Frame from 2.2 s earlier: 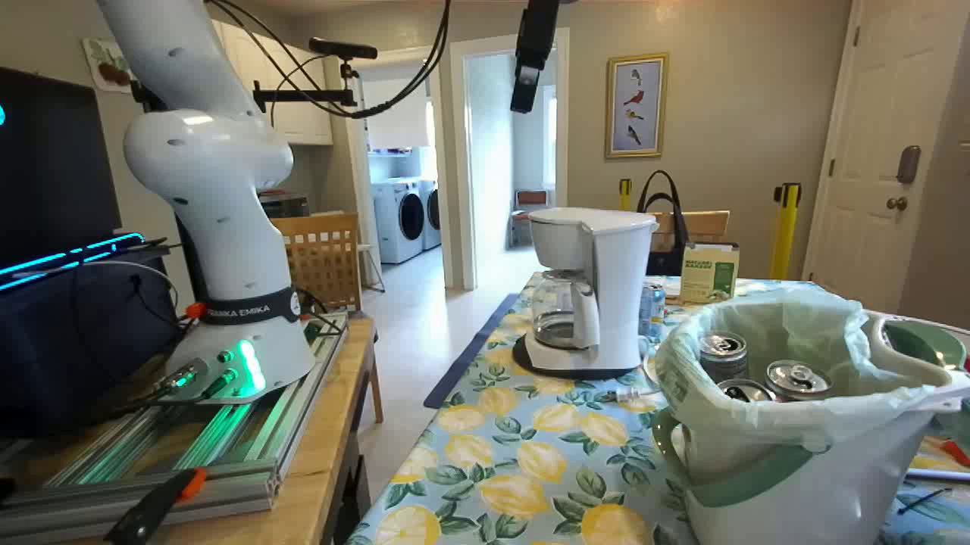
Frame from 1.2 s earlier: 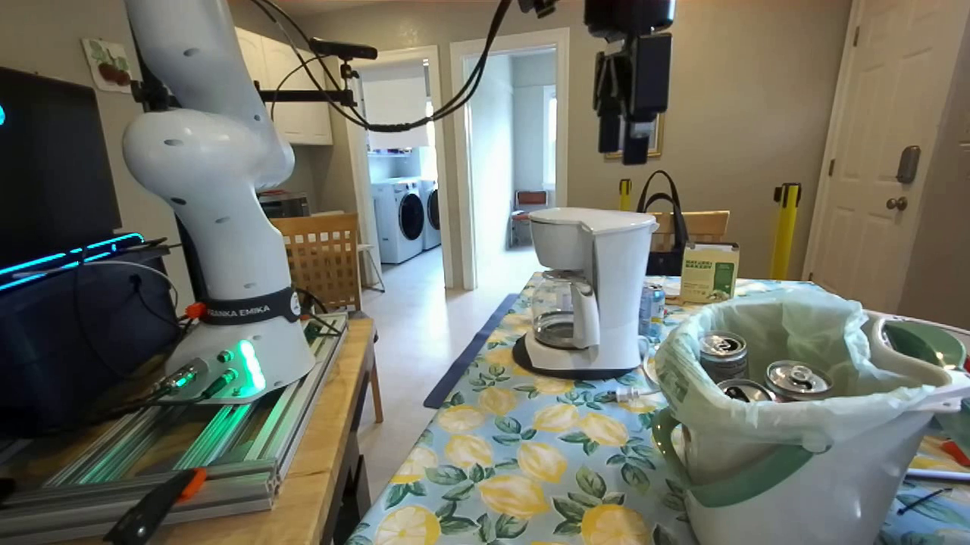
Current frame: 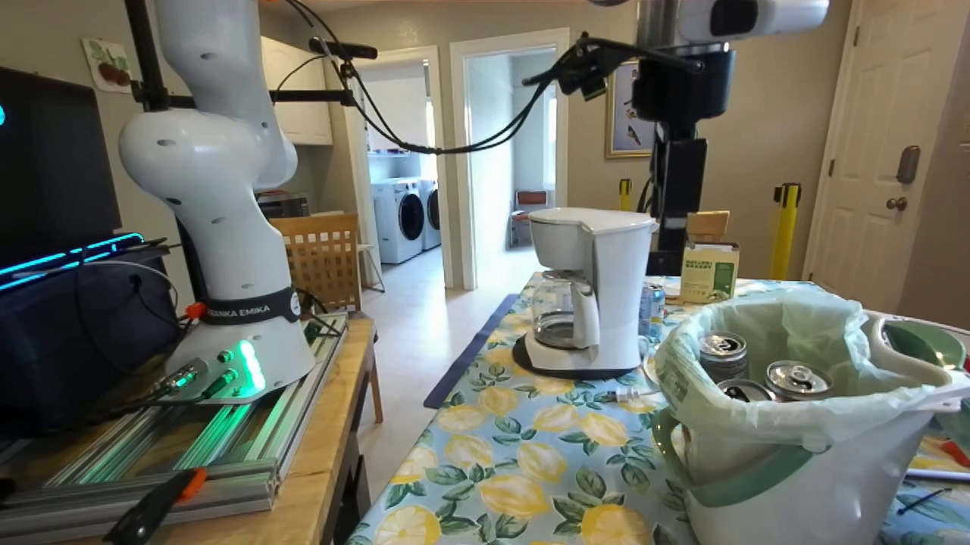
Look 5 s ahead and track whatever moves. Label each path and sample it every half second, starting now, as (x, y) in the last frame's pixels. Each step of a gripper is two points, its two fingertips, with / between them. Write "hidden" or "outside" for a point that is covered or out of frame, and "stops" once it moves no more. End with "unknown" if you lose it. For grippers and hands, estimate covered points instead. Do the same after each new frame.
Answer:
silver cold brew can: (721, 391) (721, 391) (721, 391) (721, 391) (721, 391) (721, 391) (726, 374) (735, 324) (709, 294) (762, 345) (780, 369)
gripper: (669, 250)/(661, 220) (714, 305)/(701, 271) (734, 343)/(718, 306) (739, 357)/(722, 318) (739, 370)/(722, 330) (741, 369)/(729, 343) (748, 353)/(736, 328) (754, 291)/(740, 270) (738, 225)/(724, 209) (666, 197)/(655, 183) (650, 214)/(635, 203)

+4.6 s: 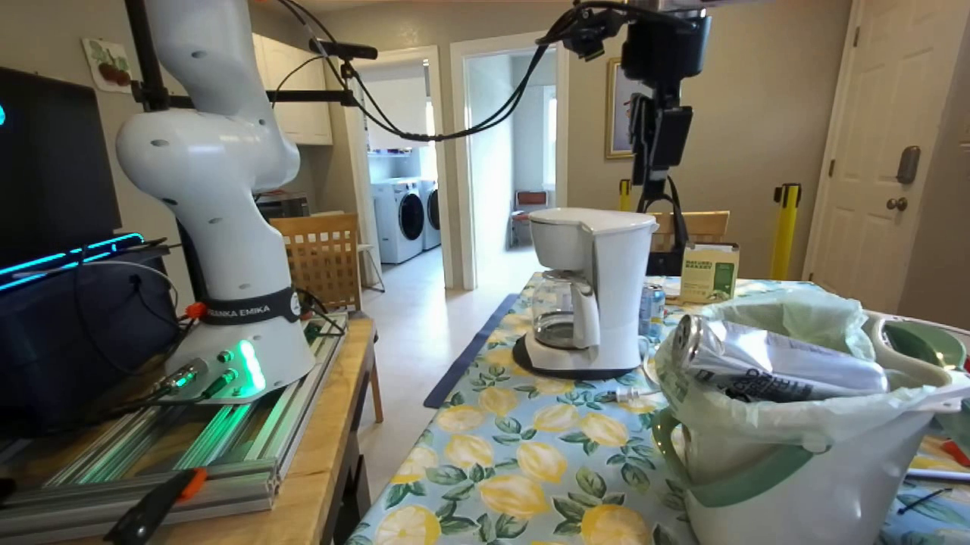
silver cold brew can: (779, 360) (781, 373) (788, 412) stops
gripper: (651, 200)/(641, 186) (660, 217)/(642, 206) (708, 276)/(685, 253) (749, 348)/(730, 311) (773, 401)/(748, 358) (774, 418)/(744, 375) (769, 422)/(741, 386) (774, 413)/(762, 399) (839, 382)/(804, 355) (839, 400)/(792, 362) (845, 429)/(793, 389)

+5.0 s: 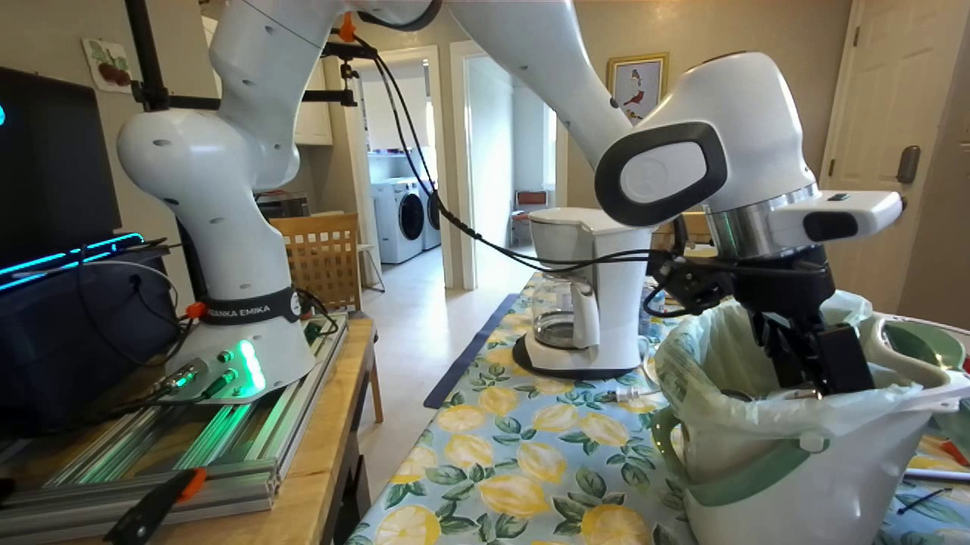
silver cold brew can: (782, 413) (777, 384) (771, 355) (761, 319) (729, 258) (676, 262) (608, 310) (540, 358) (536, 403) (548, 446) (556, 468)
gripper: (845, 429)/(793, 389) (837, 434)/(801, 406) (832, 392)/(802, 370) (838, 305)/(811, 290) (817, 214)/(793, 208) (681, 262)/(669, 253) (586, 328)/(580, 315) (568, 374)/(559, 359) (580, 402)/(568, 385) (580, 421)/(565, 400) (615, 399)/(591, 374)

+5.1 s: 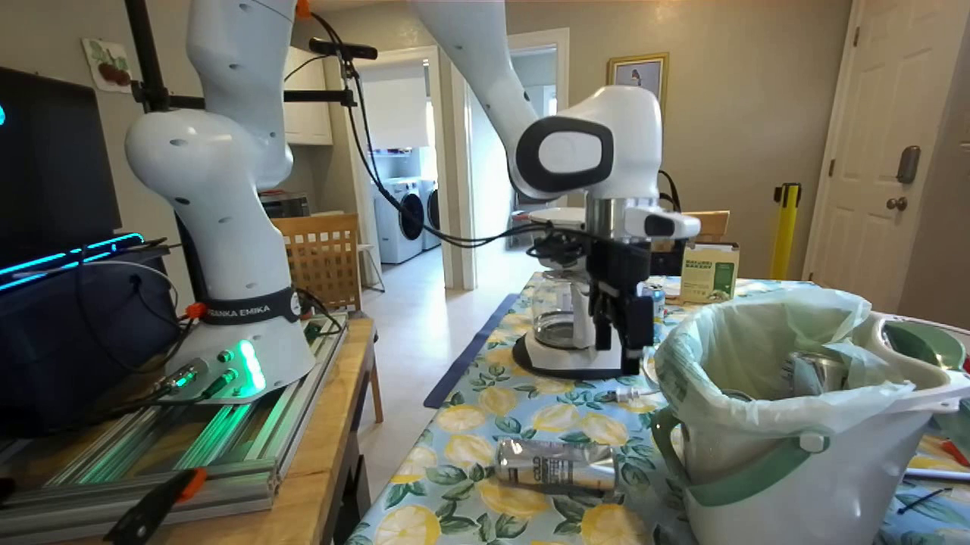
gripper: (628, 374)/(604, 351) (704, 255)/(674, 247) (783, 265)/(740, 257) (794, 338)/(744, 319) (830, 367)/(768, 346) (839, 369)/(776, 347) (837, 382)/(775, 359) (842, 381)/(780, 360) (834, 388)/(792, 374) (850, 385)/(791, 366) (840, 376)/(778, 358)

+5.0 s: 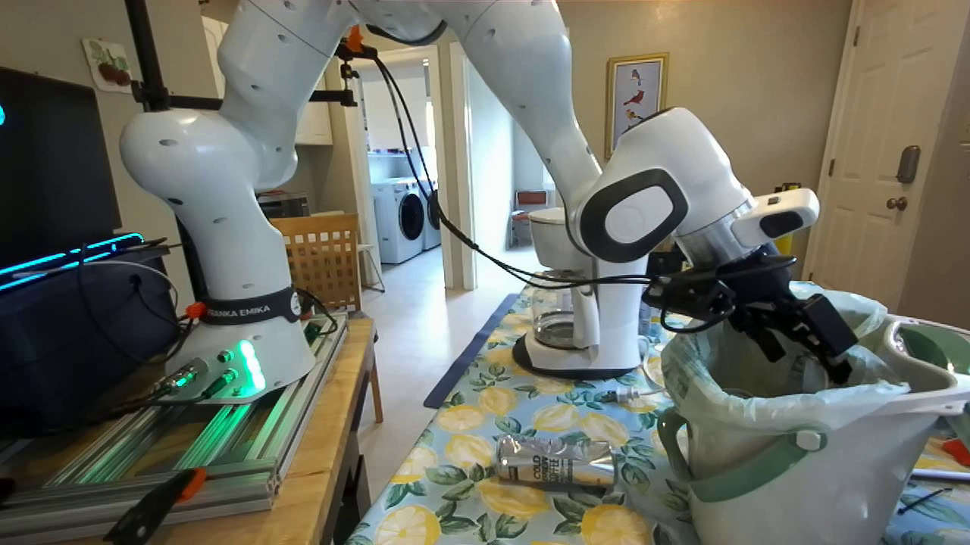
dented silver can: (805, 412) (805, 412) (805, 412) (805, 385) (805, 340) (782, 285) (707, 262) (619, 284) (569, 329) (553, 383) (553, 413)
gripper: (840, 376)/(778, 358) (838, 378)/(779, 360) (829, 383)/(791, 371) (839, 361)/(800, 351) (833, 304)/(793, 299) (805, 239)/(768, 240) (740, 219)/(714, 217) (646, 249)/(631, 241) (576, 304)/(570, 292) (572, 371)/(567, 356) (584, 403)/(577, 384)

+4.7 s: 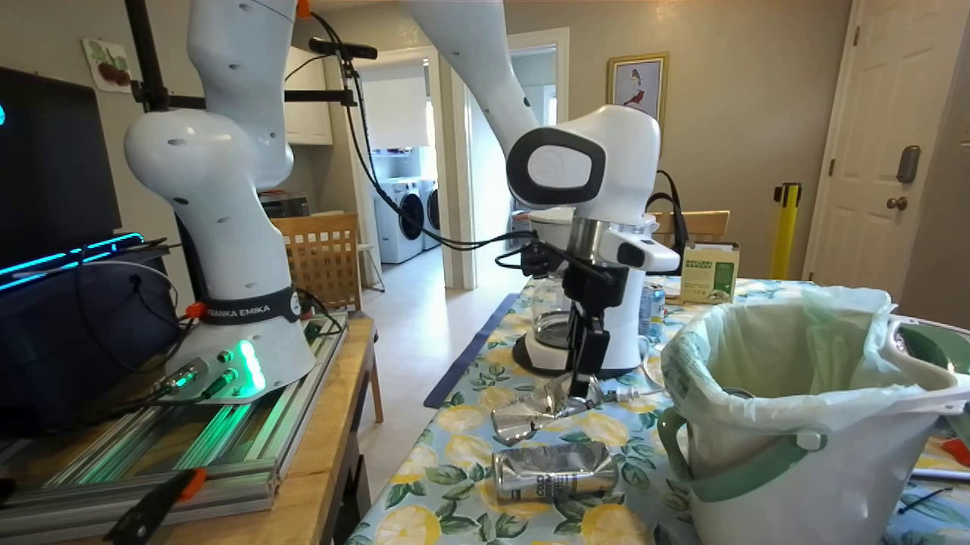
dented silver can: (546, 409) (559, 417) (573, 425) (582, 430) stops
reddish-brown can: (743, 438) (743, 438) (743, 438) (743, 438) (743, 438) (743, 438) (743, 438) (743, 436) (744, 432) (752, 420) (767, 393)
gripper: (577, 394)/(572, 378) (592, 401)/(582, 376) (617, 370)/(601, 348) (695, 288)/(668, 277) (778, 290)/(734, 280) (811, 355)/(760, 333) (798, 401)/(750, 369) (762, 423)/(721, 387) (759, 427)/(731, 402) (775, 396)/(768, 392) (778, 384)/(777, 383)

